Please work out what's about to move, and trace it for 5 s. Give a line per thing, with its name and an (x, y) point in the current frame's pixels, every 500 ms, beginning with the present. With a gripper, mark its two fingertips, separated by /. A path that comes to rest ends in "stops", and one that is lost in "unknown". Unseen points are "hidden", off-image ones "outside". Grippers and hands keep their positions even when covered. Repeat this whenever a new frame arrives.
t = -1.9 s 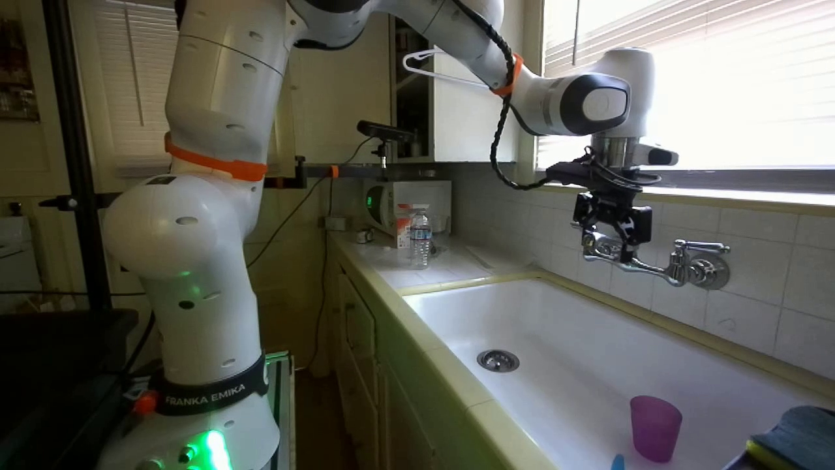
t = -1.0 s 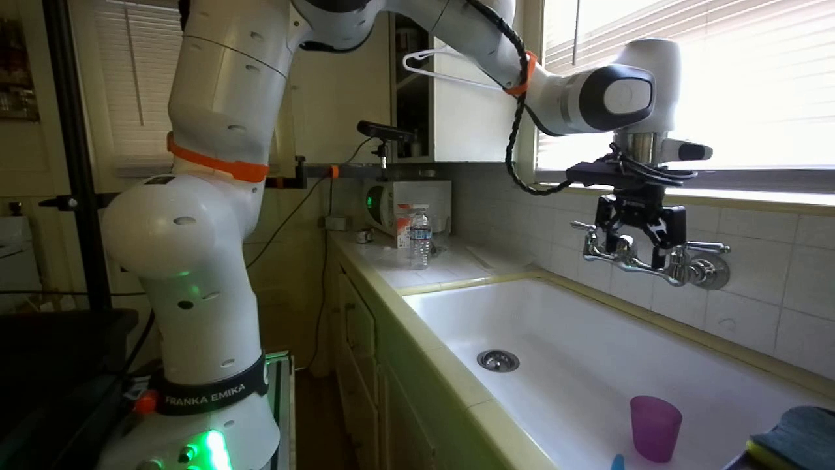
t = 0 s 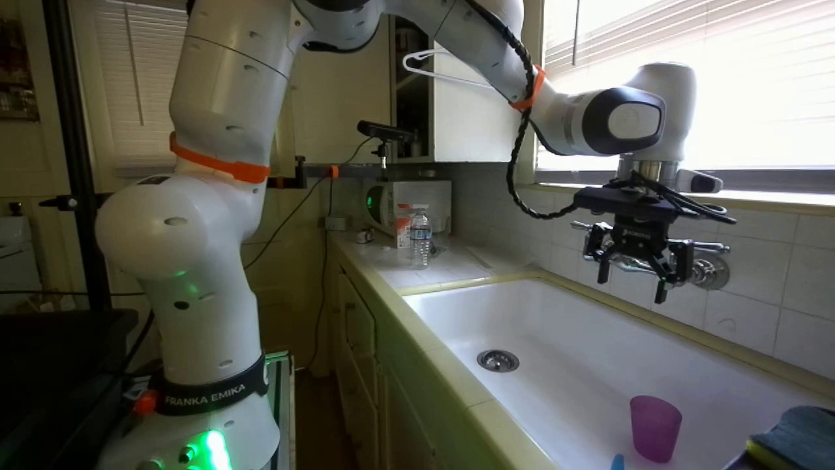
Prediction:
purple plastic cup: (655, 428) (655, 428) (655, 428) (655, 428) (655, 428) (655, 428) (654, 428) (648, 423) (642, 419) (637, 415) (634, 415)
gripper: (658, 302)/(604, 285) (652, 339)/(597, 318) (661, 367)/(605, 347) (661, 381)/(607, 361) (671, 391)/(616, 371) (656, 398)/(622, 384) (645, 410)/(613, 396) (625, 403)/(620, 401) (623, 399)/(620, 397) (616, 395)/(613, 393) (614, 395)/(610, 393)

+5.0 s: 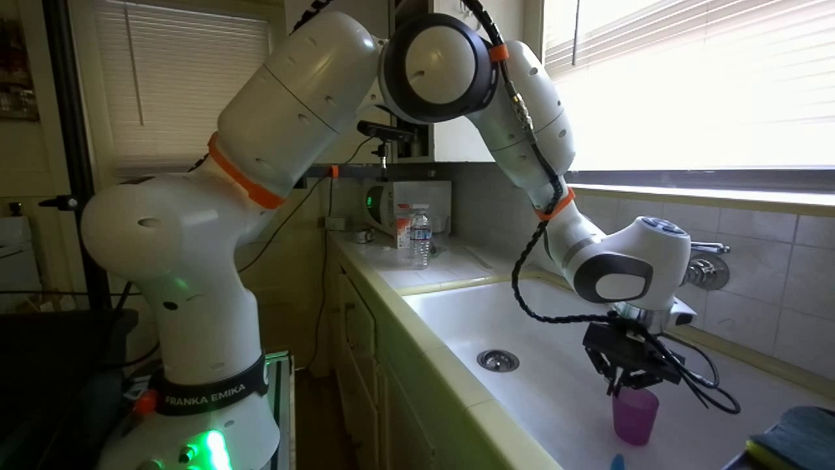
purple plastic cup: (634, 415) (632, 414) (620, 410) (617, 407) stops
gripper: (614, 395)/(610, 393) (611, 394)/(607, 392) (601, 407)/(575, 391) (612, 403)/(568, 377) (616, 393)/(570, 368) (616, 381)/(569, 359) (614, 364)/(565, 342) (628, 340)/(576, 320) (637, 304)/(584, 288) (644, 265)/(592, 253) (656, 250)/(605, 239)

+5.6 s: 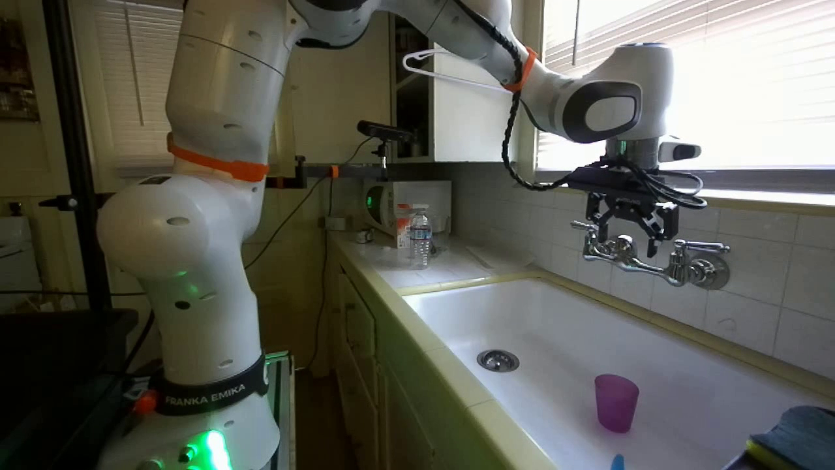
gripper: (650, 255)/(604, 243) (631, 258)/(611, 252) (616, 261)/(616, 261) (632, 260)/(609, 253) (650, 254)/(605, 242) (668, 244)/(617, 236) (707, 230)/(645, 229) (718, 229)/(655, 230) (722, 233)/(661, 234) (720, 245)/(665, 248) (719, 245)/(668, 250)

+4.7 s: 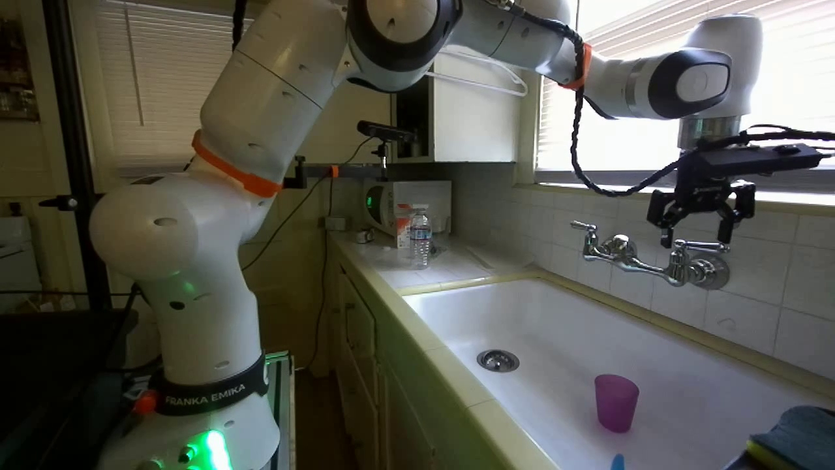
gripper: (722, 243)/(669, 248) (719, 253)/(669, 258) (719, 256)/(669, 259) (712, 258)/(662, 258) (711, 258)/(659, 257) (711, 259)/(659, 257) (727, 257)/(673, 259) (749, 254)/(695, 262) (757, 256)/(700, 265) (764, 265)/(704, 274) (767, 268)/(703, 274)

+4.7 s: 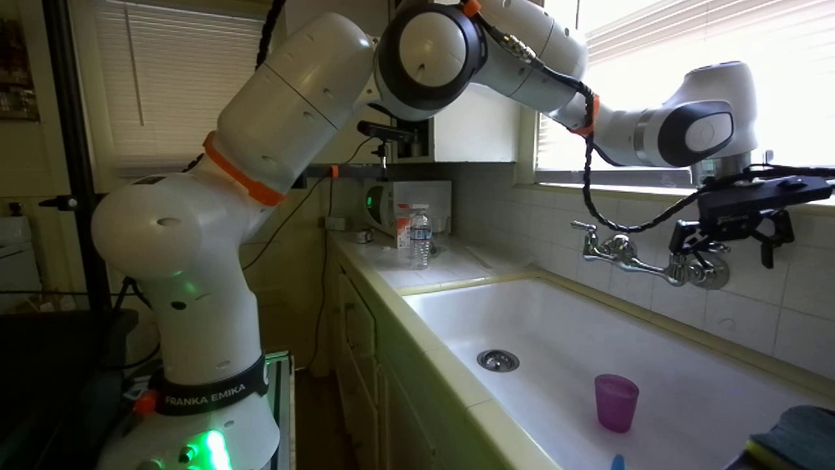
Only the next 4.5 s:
gripper: (766, 267)/(705, 275) (766, 267)/(702, 272) (744, 258)/(680, 259) (727, 254)/(663, 251) (713, 252)/(650, 246) (682, 253)/(622, 245) (637, 261)/(584, 249) (616, 269)/(567, 254) stops

